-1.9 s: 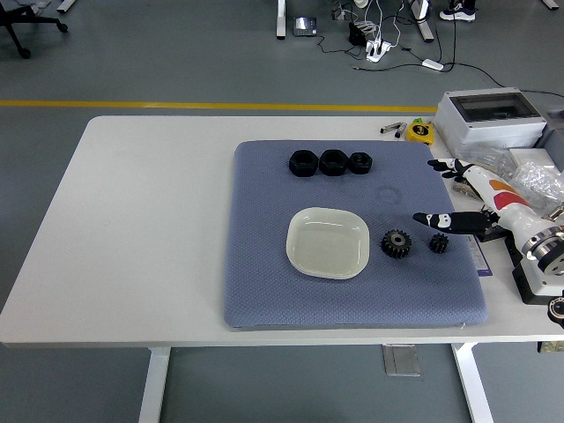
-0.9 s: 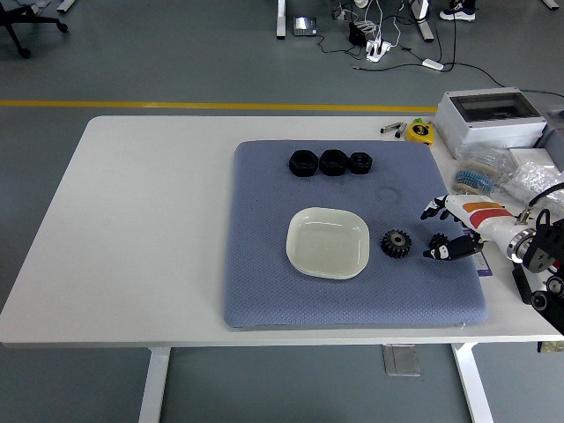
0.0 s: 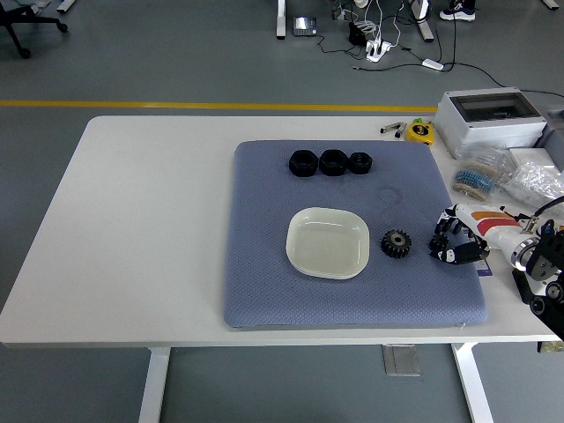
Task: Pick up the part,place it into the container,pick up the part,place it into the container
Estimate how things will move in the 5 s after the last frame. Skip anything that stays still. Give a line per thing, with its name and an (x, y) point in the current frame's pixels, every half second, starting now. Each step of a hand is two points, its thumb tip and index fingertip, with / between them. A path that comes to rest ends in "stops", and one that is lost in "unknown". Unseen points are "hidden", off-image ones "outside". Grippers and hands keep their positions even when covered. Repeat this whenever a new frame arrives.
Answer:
small black gear: (438, 244) (440, 242) (436, 238) (402, 228) (342, 227) (327, 266) stops
five-fingered robot hand: (432, 255)/(435, 234) (435, 252)/(437, 233) (432, 248)/(431, 229) (399, 239)/(395, 219) (339, 239)/(332, 215) (328, 273)/(307, 233) (334, 241)/(318, 189) (368, 254)/(360, 211) (389, 260)/(388, 228) (389, 258)/(391, 230) (388, 247)/(393, 221)

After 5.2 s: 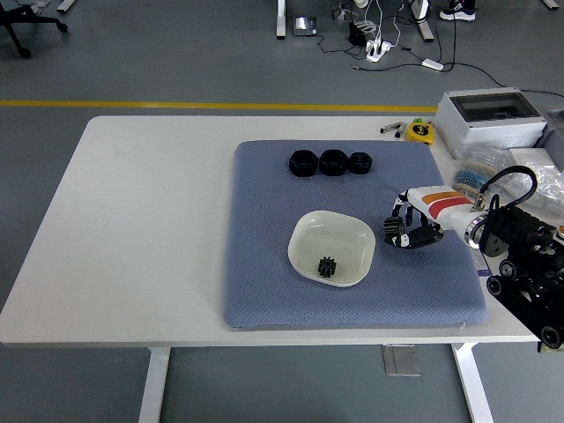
large black gear: (393, 230) (370, 204) (338, 221) (337, 234) (339, 228) stops
five-fingered robot hand: (388, 241)/(394, 216) (368, 217)/(371, 188) (335, 234)/(337, 205) (332, 249)/(332, 210) (337, 229)/(338, 175) (348, 186)/(361, 136) (386, 143)/(387, 122) (448, 128)/(430, 124) (475, 147)/(453, 147) (486, 162)/(462, 161) (489, 168)/(465, 167)

